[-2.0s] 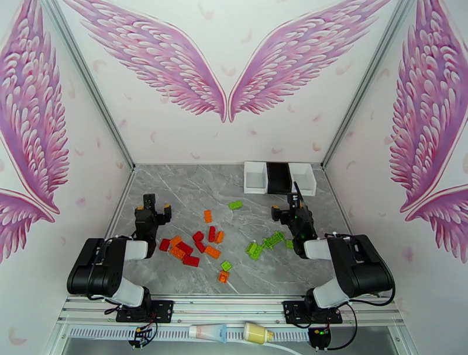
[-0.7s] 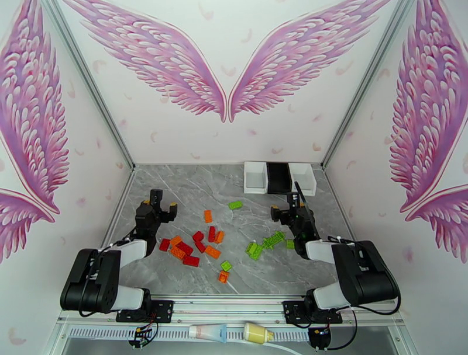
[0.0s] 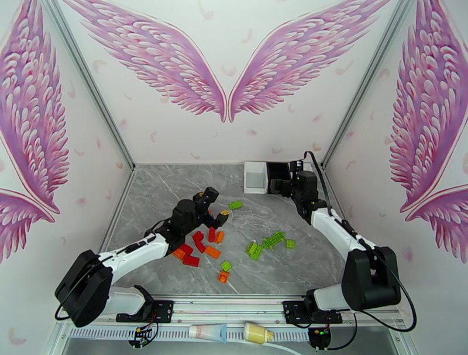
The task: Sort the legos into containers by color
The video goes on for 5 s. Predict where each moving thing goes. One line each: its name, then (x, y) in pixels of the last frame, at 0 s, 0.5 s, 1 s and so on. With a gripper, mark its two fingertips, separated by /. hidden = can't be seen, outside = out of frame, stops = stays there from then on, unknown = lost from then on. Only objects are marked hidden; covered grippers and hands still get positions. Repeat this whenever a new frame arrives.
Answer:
white and black three-bin container: (279, 178) (279, 178) (279, 178) (268, 180) (254, 181) (236, 182) (227, 183) stops
left gripper: (200, 194)/(227, 213) (209, 196)/(236, 215) (218, 198)/(245, 217) (217, 200)/(244, 218) (214, 202)/(241, 219) (205, 208)/(233, 224) (198, 212)/(226, 225) (191, 210)/(218, 211) (196, 207)/(218, 208) (200, 210)/(220, 212) (202, 214)/(215, 215)
right gripper: (274, 183)/(299, 182) (270, 181)/(288, 180) (266, 178)/(278, 179) (254, 178)/(263, 179) (241, 180)/(246, 180) (222, 182)/(230, 182) (215, 185)/(228, 183) (230, 191)/(255, 188) (247, 211)/(275, 208) stops

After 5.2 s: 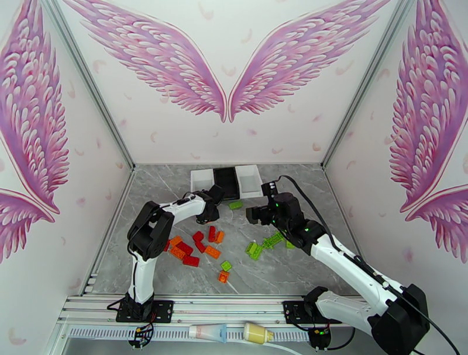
orange lego brick: (208, 216) hidden hidden (204, 192) stops
left gripper: (203, 215)/(214, 215) (201, 209)/(212, 209) (197, 193)/(210, 194) (192, 182)/(209, 184) (183, 187)/(208, 190) (184, 200)/(208, 214) (188, 204)/(209, 222) (187, 203)/(207, 222) (186, 203)/(207, 222) (188, 199)/(208, 218) (188, 195)/(208, 212)
right gripper: (249, 213)/(277, 209) (248, 213)/(275, 210) (247, 213)/(275, 210) (244, 210)/(271, 207) (235, 202)/(260, 198) (227, 205)/(249, 200) (225, 207)/(244, 202) (228, 207)/(242, 203) (231, 209)/(244, 206) (227, 197)/(240, 194) (221, 184)/(236, 179)

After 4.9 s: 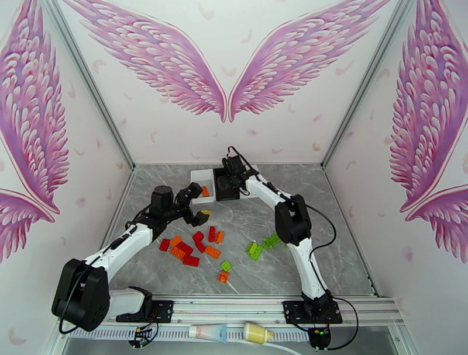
red lego brick: (212, 234) (212, 234) (212, 234) hidden hidden hidden hidden hidden (246, 186) (249, 185) (250, 184)
left gripper: (189, 195)/(209, 213) (178, 194)/(199, 212) (170, 207)/(189, 228) (171, 216)/(187, 238) (171, 217)/(187, 239) (173, 212)/(190, 234) (184, 200)/(201, 222) (195, 195)/(210, 217) (198, 194)/(213, 215) (199, 193)/(213, 215) (205, 194)/(217, 217)
right gripper: (222, 182)/(235, 178) (220, 194)/(239, 185) (214, 230)/(225, 213) (211, 242)/(216, 225) (210, 241)/(214, 226) (211, 234)/(215, 222) (219, 209)/(226, 201) (236, 186)/(245, 189) (242, 178)/(254, 186) (247, 181)/(262, 191) (257, 204)/(275, 217)

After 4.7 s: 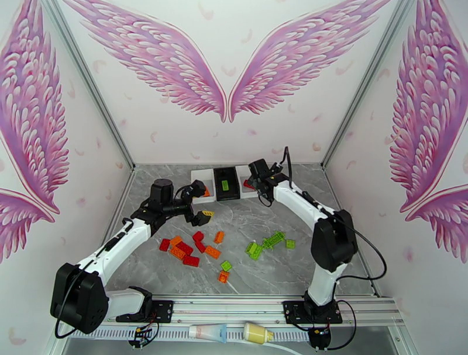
green stacked lego piece: (273, 240) (273, 240) (273, 240) (274, 241) (262, 227) (243, 202) (229, 186) (226, 184) stops
left gripper: (199, 193)/(214, 214) (209, 195)/(219, 219) (213, 197)/(222, 221) (214, 197)/(222, 221) (205, 196)/(216, 219) (191, 193)/(206, 215) (181, 193)/(198, 214) (179, 196)/(196, 217) (181, 197)/(199, 217) (177, 198)/(198, 214) (157, 205)/(185, 211)
right gripper: (251, 182)/(267, 193) (261, 219)/(280, 234) (265, 234)/(284, 249) (267, 235)/(280, 247) (257, 223)/(267, 229) (238, 199)/(247, 201) (224, 183)/(234, 183) (218, 178)/(233, 177) (219, 179)/(242, 177) (224, 191)/(248, 185) (215, 209)/(237, 194)

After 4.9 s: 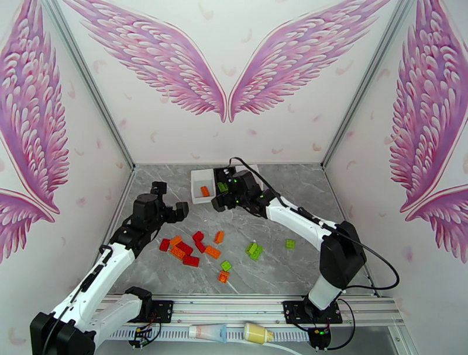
orange lego brick: (175, 241) (175, 241) (175, 241) hidden (175, 241) (175, 241) hidden hidden hidden hidden (210, 191)
left gripper: (156, 202)/(185, 207) (157, 215)/(183, 225) (160, 224)/(182, 238) (165, 227)/(184, 240) (169, 223)/(187, 235) (171, 228)/(186, 237) (176, 226)/(185, 233) (187, 198)/(195, 204) (196, 178)/(204, 184) (195, 176)/(211, 179) (191, 178)/(217, 178)
right gripper: (216, 205)/(238, 191) (213, 226)/(229, 208) (209, 237)/(222, 217) (205, 236)/(218, 216) (204, 238)/(216, 218) (205, 236)/(217, 217) (207, 232)/(219, 214) (212, 220)/(227, 203) (218, 210)/(236, 196) (228, 208)/(249, 197) (241, 209)/(266, 202)

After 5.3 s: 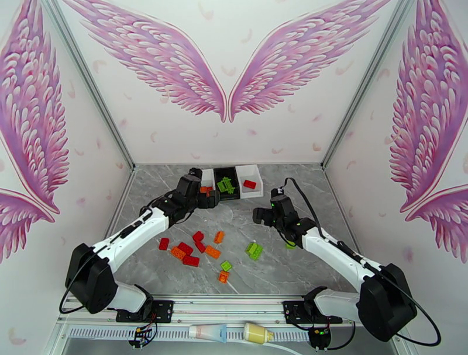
small square green lego brick: (290, 244) (290, 244) (288, 244) (286, 243) hidden hidden hidden (230, 191) stops
left gripper: (189, 194)/(217, 196) (212, 198)/(230, 216) (224, 205)/(239, 229) (223, 205)/(238, 228) (217, 205)/(233, 228) (195, 202)/(216, 219) (187, 203)/(212, 216) (186, 208)/(214, 216) (201, 220)/(225, 227) (211, 231)/(229, 236) (215, 234)/(226, 239)
right gripper: (256, 215)/(282, 214) (275, 227)/(298, 231) (278, 237)/(298, 241) (277, 235)/(288, 237) (265, 218)/(276, 220) (235, 188)/(246, 188) (226, 182)/(242, 180) (224, 183)/(247, 180) (238, 186)/(262, 184) stops

